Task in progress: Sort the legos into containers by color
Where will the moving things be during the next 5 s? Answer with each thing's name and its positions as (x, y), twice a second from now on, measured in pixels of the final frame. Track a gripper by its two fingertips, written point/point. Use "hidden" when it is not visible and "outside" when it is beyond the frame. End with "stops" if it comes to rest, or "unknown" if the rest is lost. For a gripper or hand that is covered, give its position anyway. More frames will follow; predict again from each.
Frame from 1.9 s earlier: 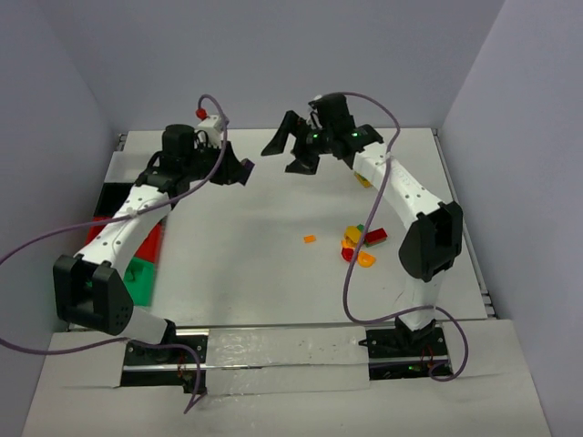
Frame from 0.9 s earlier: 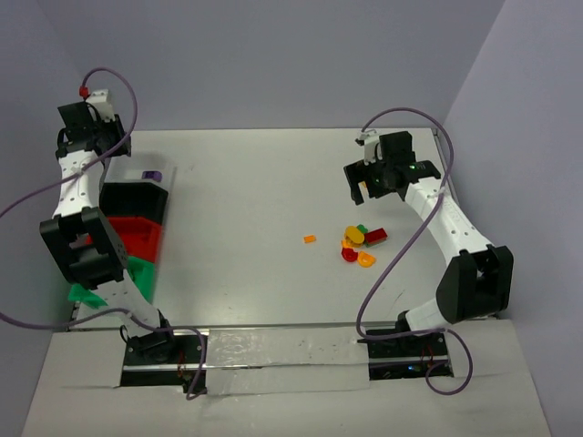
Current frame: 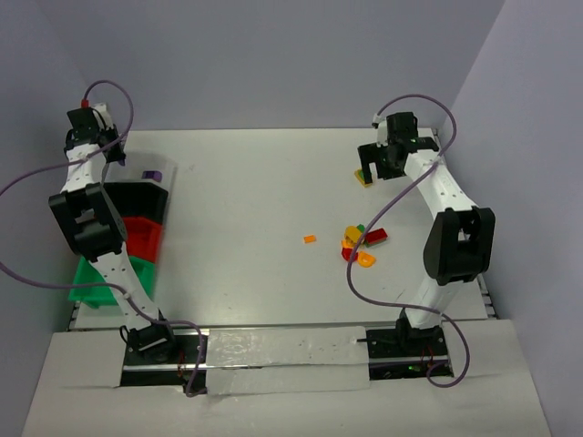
purple lego piece: (120, 157) (121, 159) (128, 176) (128, 176) (128, 176) (128, 176) (128, 176) (128, 176) (128, 176) hidden hidden
flat yellow lego brick: (363, 178) (363, 178) (363, 178) (363, 178) (363, 179) (363, 179) (363, 179) (363, 179) (357, 182) (306, 152) (268, 146)
small green lego brick: (364, 174) (364, 174) (364, 174) (364, 174) (364, 174) (363, 174) (363, 174) (363, 174) (358, 176) (311, 149) (274, 142)
robot's left gripper: (116, 158)/(123, 156) (117, 161)/(126, 159) (117, 154)/(137, 149) (145, 107)/(171, 108) (150, 117)/(174, 118) (151, 119)/(175, 120) (154, 121)/(176, 122) (155, 121)/(177, 122) (164, 129)/(188, 130) (203, 156)/(217, 156) (235, 147)/(242, 147)
robot's right gripper: (367, 181)/(395, 175) (370, 171)/(398, 168) (369, 170)/(393, 168) (361, 172)/(383, 168) (358, 177)/(373, 172) (358, 184)/(369, 180) (356, 176)/(369, 171) (357, 176)/(367, 173) (352, 177)/(360, 175) (296, 143)/(300, 143) (268, 139)/(270, 140)

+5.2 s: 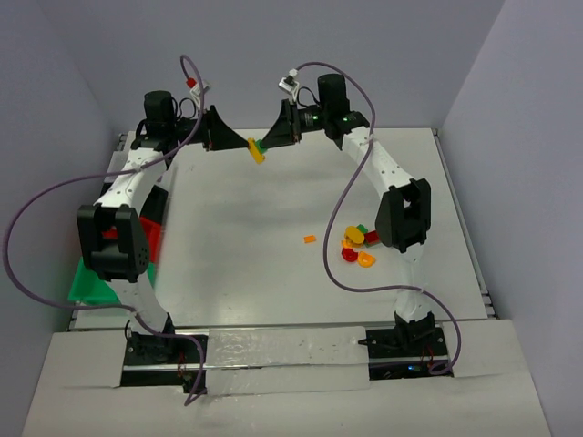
flat yellow lego brick: (256, 151) (254, 151) (254, 148) (191, 160) (144, 172) (130, 184) (121, 193) (118, 203) (116, 208) stops
small green lego brick: (261, 147) (261, 146) (260, 144) (278, 145) (291, 148) (293, 154) (294, 157) (295, 165) (289, 181) (273, 205) (270, 210)
robot's left gripper: (243, 144)/(248, 143) (247, 139)/(248, 138) (249, 142)/(249, 141) (208, 156)/(210, 155) (111, 167)/(120, 165) (107, 187)/(116, 184) (114, 188)/(123, 186) (114, 192)/(136, 188) (172, 170)/(190, 176) (239, 198)/(253, 214) (255, 201)/(267, 217)
robot's right gripper: (260, 145)/(261, 146) (258, 145)/(259, 146) (258, 144)/(258, 145) (273, 140)/(274, 142) (293, 150)/(298, 149) (298, 153)/(304, 151) (292, 157)/(299, 154) (293, 164)/(300, 162) (287, 186)/(292, 186) (269, 203)/(272, 205) (266, 206)/(269, 210)

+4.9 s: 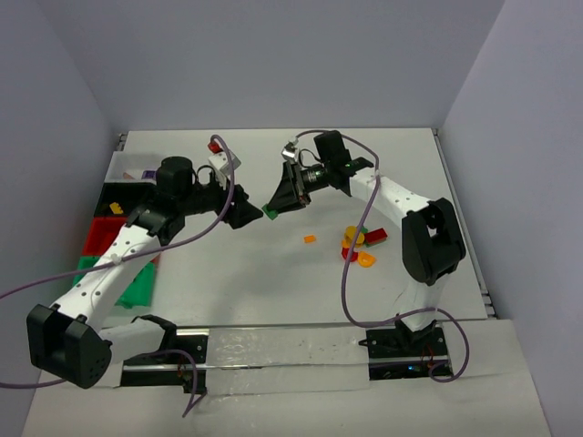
small green lego brick: (271, 211) (268, 208) (264, 208) hidden hidden hidden (118, 275) stops
robot's left gripper: (250, 197)/(263, 212) (263, 205)/(274, 218) (261, 207)/(267, 214) (152, 226)/(162, 227) (97, 272)/(109, 272) (96, 276)/(109, 276) (90, 259)/(109, 260) (112, 239)/(129, 244) (118, 236)/(135, 240) (121, 235)/(137, 238) (126, 230)/(142, 233)
robot's right gripper: (267, 208)/(271, 212) (262, 207)/(265, 211) (259, 203)/(266, 213) (301, 173)/(313, 181) (310, 193)/(327, 192) (326, 195)/(347, 185) (357, 219)/(371, 206) (387, 237)/(388, 213) (379, 241)/(375, 219) (378, 252)/(375, 236) (380, 240)/(379, 230)

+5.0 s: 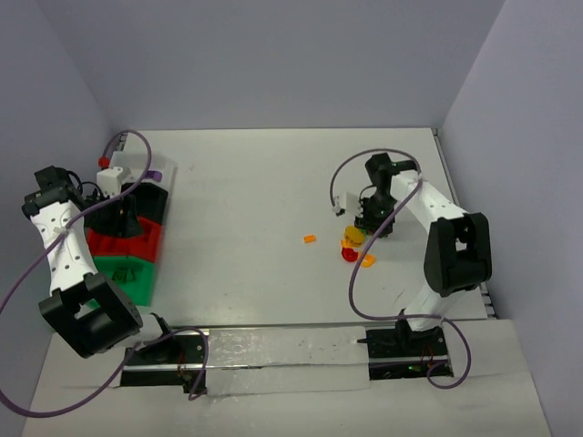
red lego brick: hidden (288, 190) (270, 192) (268, 195) (268, 197) (275, 195) (284, 192) (277, 196) (274, 195) (255, 199) (237, 212)
flat green lego plate: hidden (282, 193) (261, 195) (261, 198) (261, 200) (219, 211) (151, 232) (114, 271) (113, 276) (117, 284) (117, 284)
robot's left gripper: (127, 227)/(143, 231) (211, 185)/(220, 197) (251, 189)/(256, 200) (258, 188)/(259, 194) (261, 192)/(261, 196) (243, 198)/(244, 201) (144, 230)/(153, 232) (101, 257)/(112, 257) (92, 260)/(114, 263) (146, 198)/(161, 206) (204, 197)/(209, 205)
robot's right gripper: (378, 237)/(378, 227) (282, 200)/(283, 191) (264, 199)/(263, 194) (261, 203)/(261, 198) (262, 205)/(261, 199) (271, 200)/(270, 195) (277, 200)/(278, 194) (272, 206)/(273, 200) (268, 204)/(270, 198) (248, 204)/(248, 199) (231, 224)/(230, 219)

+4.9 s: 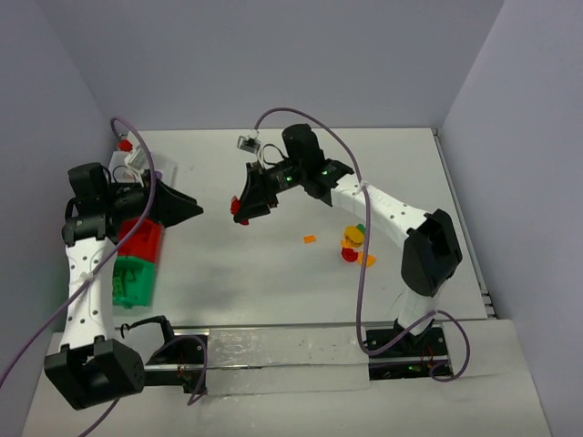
red lego brick: (239, 210) (231, 218) (231, 219) (230, 220) (216, 210) (138, 211) hidden hidden (121, 247) stops
robot's left gripper: (197, 200)/(203, 207) (220, 193)/(223, 201) (228, 200)/(229, 208) (230, 206)/(230, 210) (219, 197)/(221, 201) (119, 208)/(129, 208) (102, 210)/(114, 210) (112, 225)/(122, 225) (107, 198)/(127, 199) (157, 184)/(175, 191) (171, 186)/(187, 196)
robot's right gripper: (233, 220)/(233, 215) (226, 228)/(225, 223) (225, 228)/(224, 223) (225, 228)/(224, 224) (226, 230)/(228, 217) (273, 214)/(283, 204) (285, 211)/(297, 200) (295, 208)/(309, 197) (319, 208)/(338, 195) (359, 233)/(379, 217) (383, 228)/(382, 202)

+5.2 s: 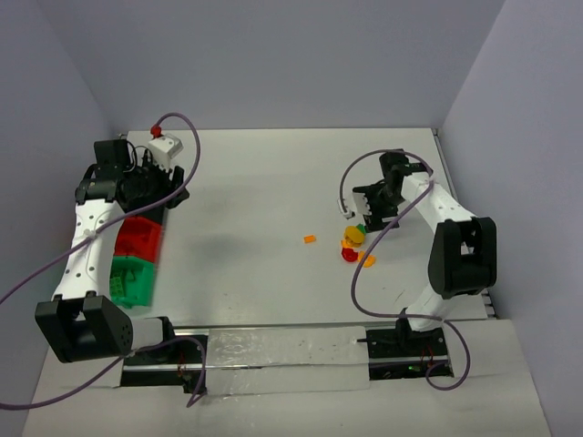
yellow oval lego: (354, 235) (353, 236) (351, 238) (348, 240) (307, 207) (259, 189) (233, 198) (226, 200) (206, 192) (150, 179) (128, 187)
curved orange lego: (347, 244) (346, 244) (342, 245) (338, 246) stops
robot's left gripper: (173, 184)/(189, 194) (172, 185)/(188, 194) (171, 187)/(187, 197) (171, 188)/(187, 197) (183, 182)/(200, 189) (206, 187)/(220, 186) (218, 200)/(226, 200) (228, 199)/(232, 199) (210, 194)/(213, 193) (141, 180)/(149, 178) (122, 193)/(131, 191)
robot's right gripper: (379, 228)/(371, 204) (369, 235)/(355, 216) (366, 241)/(354, 226) (362, 241)/(356, 233) (329, 207)/(327, 196) (253, 202)/(256, 190) (243, 208)/(246, 196) (237, 210)/(240, 198) (239, 211)/(242, 199) (265, 201)/(269, 190) (267, 196)/(272, 187)

